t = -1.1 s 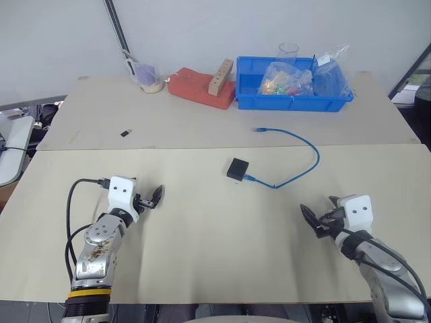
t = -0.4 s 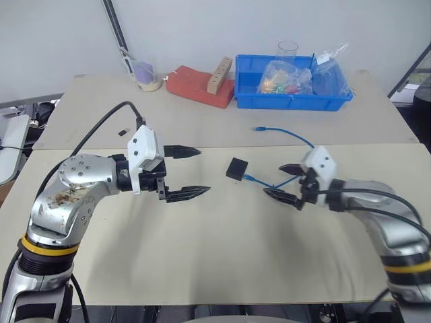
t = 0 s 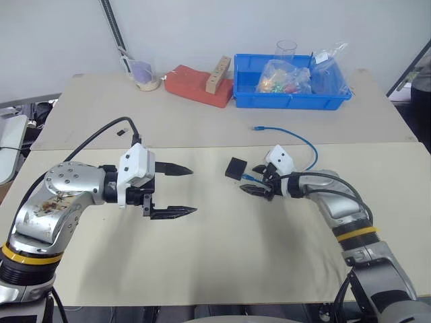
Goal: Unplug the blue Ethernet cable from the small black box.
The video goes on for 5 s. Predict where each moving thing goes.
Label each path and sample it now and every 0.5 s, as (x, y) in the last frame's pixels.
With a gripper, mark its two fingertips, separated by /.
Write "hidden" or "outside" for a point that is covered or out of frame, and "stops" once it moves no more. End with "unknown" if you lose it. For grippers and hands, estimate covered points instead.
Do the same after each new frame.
small black box: (237, 169) (237, 169) (215, 152) (209, 153) (208, 160) (210, 166) (212, 167) (212, 168) (213, 168) (213, 168) (201, 169)
blue Ethernet cable: (286, 159) (286, 159) (278, 146) (274, 146) (272, 149) (274, 153) (274, 155) (275, 157) (275, 157) (275, 158) (294, 165)
left gripper: (197, 209)/(193, 172) (191, 204)/(184, 170) (209, 168)/(199, 154) (214, 163)/(209, 155) (213, 167)/(209, 159) (214, 172)/(210, 162) (215, 173)/(211, 163) (216, 174)/(212, 164) (216, 174)/(212, 164) (216, 175)/(212, 164) (204, 176)/(200, 166)
right gripper: (239, 186)/(252, 170) (244, 179)/(248, 174) (230, 160)/(230, 152) (226, 164)/(225, 152) (229, 180)/(230, 156) (228, 182)/(229, 164) (224, 180)/(225, 169) (225, 178)/(225, 170) (225, 182)/(225, 169) (225, 177)/(225, 173) (263, 190)/(263, 187)

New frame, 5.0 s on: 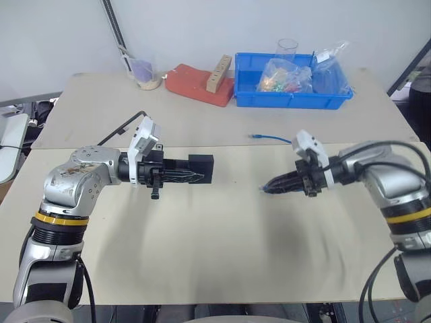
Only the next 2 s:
small black box: (201, 169) (199, 176) (186, 167) (173, 159) (167, 155)
left gripper: (204, 176)/(200, 166) (203, 182)/(199, 173) (190, 176)/(180, 166) (176, 171)/(158, 161) (165, 178)/(143, 166)
right gripper: (263, 190)/(263, 187) (262, 206)/(265, 189) (250, 194)/(258, 170) (236, 180)/(249, 156) (240, 180)/(255, 155)

